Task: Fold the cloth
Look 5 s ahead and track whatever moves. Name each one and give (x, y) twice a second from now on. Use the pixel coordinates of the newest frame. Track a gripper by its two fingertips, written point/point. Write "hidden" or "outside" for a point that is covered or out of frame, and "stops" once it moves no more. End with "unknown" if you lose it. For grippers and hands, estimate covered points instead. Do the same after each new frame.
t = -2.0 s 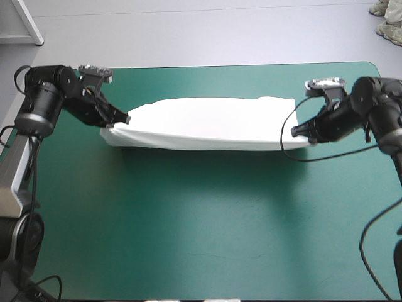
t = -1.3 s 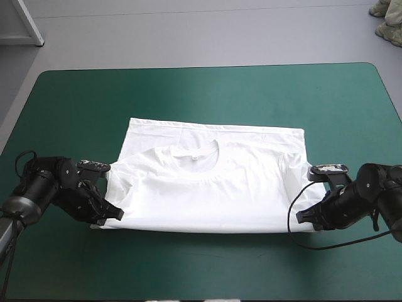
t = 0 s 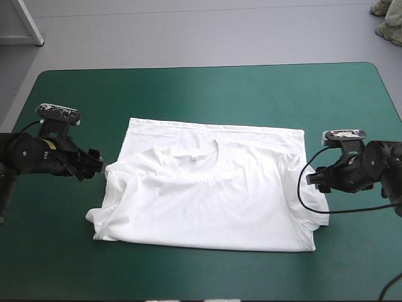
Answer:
left gripper: (85, 164)/(106, 167) (84, 165)/(105, 168) (84, 165)/(105, 169) (84, 165)/(105, 168) (85, 163)/(106, 167) (86, 164)/(107, 167) (87, 166)/(108, 169) (89, 198)/(109, 199) (94, 217)/(111, 217) (101, 223)/(113, 224) (108, 229)/(115, 230)
right gripper: (312, 186)/(327, 189) (308, 191)/(327, 192) (313, 192)/(323, 192) (309, 191)/(312, 191) (292, 188)/(295, 187) (272, 194)/(275, 193) (259, 189)/(270, 190) (285, 219)/(302, 223) (297, 237)/(312, 240) (295, 241)/(307, 242) (293, 245)/(303, 244)

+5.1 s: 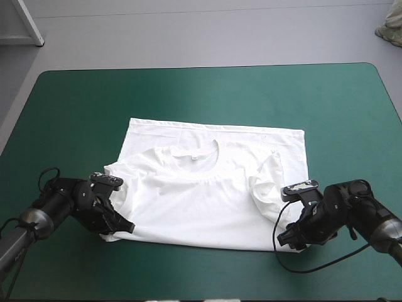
white T-shirt: (209, 187) (211, 189) (213, 191) (215, 187) (215, 163) (214, 152) (215, 148) stops
left gripper: (111, 230)/(116, 232) (112, 231)/(116, 233) (113, 231)/(116, 232) (115, 213)/(118, 214) (122, 159)/(125, 161) (132, 130)/(135, 131) (137, 126)/(140, 127) (137, 122)/(148, 123) (146, 113)/(166, 114) (190, 124)/(200, 125) (211, 142)/(214, 143)
right gripper: (293, 247)/(301, 245) (298, 251)/(304, 250) (302, 255)/(305, 254) (301, 242)/(304, 241) (299, 188)/(302, 187) (297, 144)/(300, 143) (294, 132)/(297, 131) (290, 126)/(299, 126) (297, 121)/(312, 123) (325, 128)/(338, 135) (321, 136)/(334, 147)

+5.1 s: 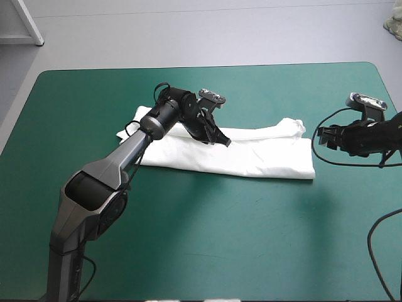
white T-shirt: (215, 148) (215, 148) (215, 148) (215, 148) (215, 148) (214, 147) (211, 143) (207, 137) (198, 136) (178, 139) (168, 142)
left gripper: (212, 143)/(215, 145) (213, 150)/(216, 151) (214, 150)/(217, 151) (215, 150)/(218, 151) (215, 150)/(218, 152) (215, 150)/(218, 152) (215, 150)/(218, 152) (215, 150)/(218, 152) (190, 127)/(193, 128) (113, 157)/(116, 158) (95, 195)/(98, 196)
right gripper: (319, 137)/(332, 148) (310, 147)/(325, 161) (301, 156)/(316, 165) (298, 157)/(305, 162) (295, 158)/(298, 160) (292, 145)/(295, 147) (284, 124)/(287, 126) (275, 106)/(278, 108) (252, 98)/(254, 100) (180, 103)/(183, 105) (141, 127)/(144, 129)

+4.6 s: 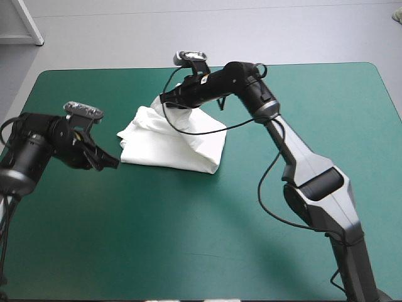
white T-shirt: (175, 139) (167, 143) (167, 143) (167, 143) (168, 143) (184, 138) (245, 117) (305, 108) stops
left gripper: (100, 165)/(104, 166) (94, 200)/(97, 201) (93, 199)/(96, 200) (93, 198)/(96, 199) (92, 199)/(95, 201) (92, 200)/(95, 201) (92, 201)/(95, 202) (95, 198)/(98, 199) (92, 169)/(95, 170) (88, 150)/(92, 151) (87, 140)/(90, 141)
right gripper: (168, 104)/(171, 106) (137, 130)/(140, 132) (173, 131)/(185, 130) (205, 137)/(224, 133) (200, 150)/(213, 148) (221, 143)/(224, 141) (281, 116)/(284, 114) (341, 110)/(345, 109) (339, 93)/(355, 95) (323, 125)/(344, 125) (314, 143)/(338, 142)

